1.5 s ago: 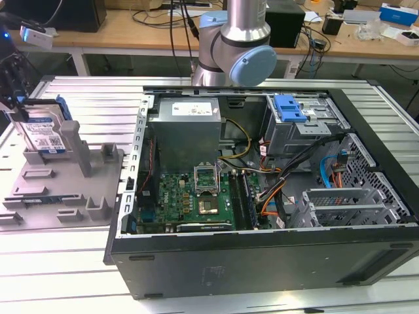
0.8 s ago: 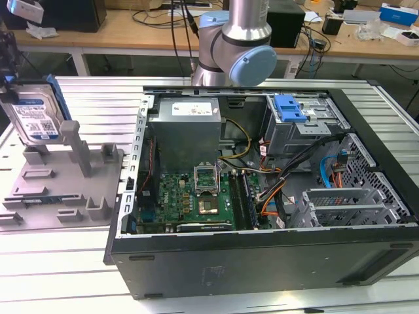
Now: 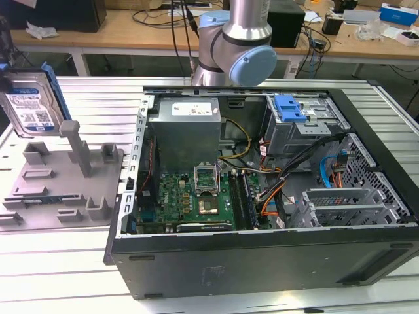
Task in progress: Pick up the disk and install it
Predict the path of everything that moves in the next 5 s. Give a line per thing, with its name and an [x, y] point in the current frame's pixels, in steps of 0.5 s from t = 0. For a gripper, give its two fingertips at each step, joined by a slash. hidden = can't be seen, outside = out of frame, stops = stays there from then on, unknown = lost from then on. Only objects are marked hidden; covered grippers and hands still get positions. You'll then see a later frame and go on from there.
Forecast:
hard disk in blue caddy: [31, 103] [28, 96] [26, 90] [23, 83] [19, 72] [15, 60] [14, 54] [15, 52] [15, 50] [24, 49] [39, 49]
gripper: [11, 82]/[5, 90] [7, 74]/outside [3, 68]/outside outside outside outside outside outside outside [2, 21]/outside [14, 20]/[6, 26]

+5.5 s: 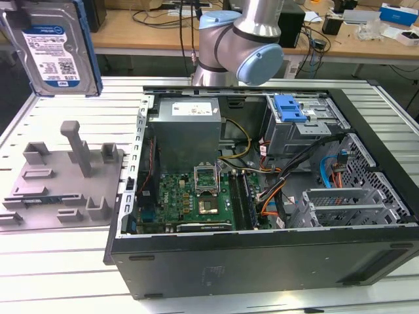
hard disk in blue caddy: [54, 48] [69, 50] [76, 53] [84, 57] [91, 61] [99, 65] [107, 69] [116, 73] [125, 76] [137, 79] [149, 82]
gripper: [31, 20]/[23, 27] [45, 21]/[38, 28] [57, 24]/[50, 31] [62, 28]/[56, 35] [68, 33]/[62, 41] [75, 38]/[70, 47] [86, 42]/[81, 51] [95, 44]/[90, 53] [106, 47]/[102, 57] [118, 50]/[115, 60] [129, 53]/[126, 63]

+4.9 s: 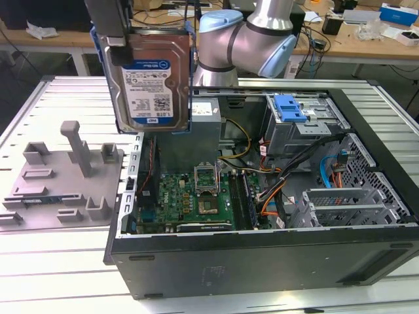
hard disk in blue caddy: [147, 81] [158, 84] [173, 89] [190, 94] [209, 98] [225, 103] [239, 108] [253, 113] [269, 116] [281, 118] [291, 119]
gripper: [126, 52]/[123, 62] [139, 56]/[137, 67] [153, 60]/[152, 71] [168, 64]/[168, 76] [189, 69]/[190, 82] [204, 73]/[206, 86] [220, 79]/[223, 92] [230, 83]/[233, 97] [243, 86]/[248, 100] [265, 89]/[271, 104] [268, 90]/[275, 104]

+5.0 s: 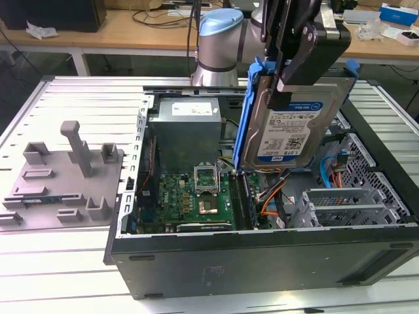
hard disk in blue caddy: [291, 119] [291, 119] [292, 119] [292, 119] [293, 119] [299, 123] [307, 128] [313, 130] [319, 132] [333, 134] [344, 135]
gripper: [268, 90]/[275, 104] [269, 90]/[275, 104] [270, 90]/[276, 104] [270, 90]/[277, 105] [271, 90]/[277, 105] [272, 92]/[278, 107] [281, 99]/[288, 114] [290, 101]/[297, 116] [299, 102]/[306, 118] [313, 104]/[321, 119] [326, 106]/[334, 122]

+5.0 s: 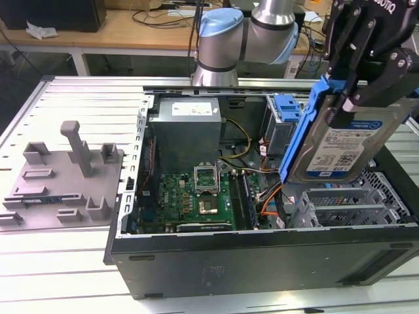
hard disk in blue caddy: [344, 135] [353, 136] [362, 137] [367, 138] [372, 139] [378, 139] [378, 140] [379, 141] [379, 143] [380, 144] [380, 146]
gripper: [326, 106]/[334, 122] [338, 108]/[348, 123] [344, 109]/[354, 124] [350, 110]/[360, 126] [356, 111]/[367, 126] [362, 112]/[373, 127] [362, 112]/[373, 128] [363, 114]/[374, 130] [363, 116]/[375, 131] [363, 117]/[375, 133] [363, 119]/[374, 135]

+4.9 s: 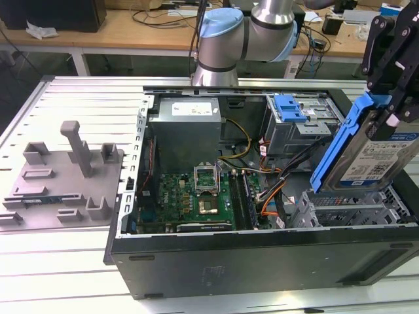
hard disk in blue caddy: [380, 146] [379, 148] [379, 149] [378, 151] [377, 153] [376, 155] [375, 157] [374, 159] [374, 160] [375, 157] [376, 156]
gripper: [363, 119]/[374, 135] [362, 121]/[374, 137] [362, 123]/[373, 139] [361, 125]/[372, 141] [360, 127]/[371, 143] [359, 129]/[370, 145] [359, 131]/[370, 147] [356, 135]/[367, 151] [355, 137]/[366, 153] [359, 131]/[371, 147] [359, 131]/[371, 147]

